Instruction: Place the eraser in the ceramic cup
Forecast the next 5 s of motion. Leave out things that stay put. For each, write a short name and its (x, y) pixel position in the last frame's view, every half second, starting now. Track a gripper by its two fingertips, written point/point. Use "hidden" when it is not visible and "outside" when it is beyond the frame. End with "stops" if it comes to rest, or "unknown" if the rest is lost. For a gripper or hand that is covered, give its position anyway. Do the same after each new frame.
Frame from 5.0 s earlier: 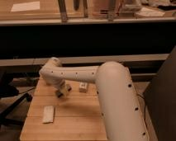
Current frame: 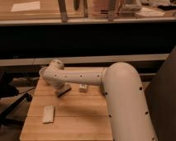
robot's right gripper: (62, 96)/(55, 89) (62, 98)/(53, 88) (60, 96)/(55, 91) (67, 97)/(57, 86) (70, 96)/(59, 85) (71, 97)/(61, 86) (71, 99)/(62, 89) (68, 96)/(64, 91) (67, 94)/(66, 92) (66, 92)/(65, 91) (65, 90)/(64, 89)

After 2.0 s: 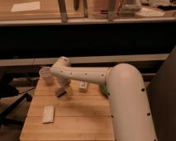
gray and black eraser: (63, 91) (63, 91) (63, 92) (63, 92) (62, 93) (62, 93) (62, 94) (60, 91) (58, 89) (56, 86) (54, 84)
robot's right gripper: (70, 96)/(59, 85) (71, 97)/(61, 86) (71, 99)/(62, 89) (68, 96)/(64, 91) (67, 94)/(66, 92) (66, 92)/(65, 91) (65, 90)/(64, 89) (62, 88)/(61, 87) (60, 83)/(59, 82) (58, 80)/(57, 79) (55, 78)/(54, 77)

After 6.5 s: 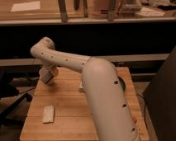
gray and black eraser: (48, 76) (45, 74) (41, 64) (44, 64) (43, 67) (44, 68) (44, 69) (44, 70) stops
robot's right gripper: (57, 79)/(50, 73) (50, 73)/(49, 73) (45, 63)/(44, 63) (51, 65)/(45, 60) (48, 65)/(47, 65) (48, 66)/(47, 66) (48, 67)/(47, 66) (50, 70)/(46, 66) (53, 73)/(42, 63) (53, 74)/(41, 63) (53, 75)/(41, 63)

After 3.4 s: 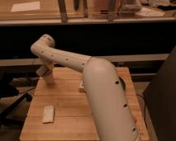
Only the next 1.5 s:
robot's right gripper: (49, 69)/(46, 66) (52, 72)/(43, 64) (53, 74)/(41, 63) (53, 75)/(41, 63)

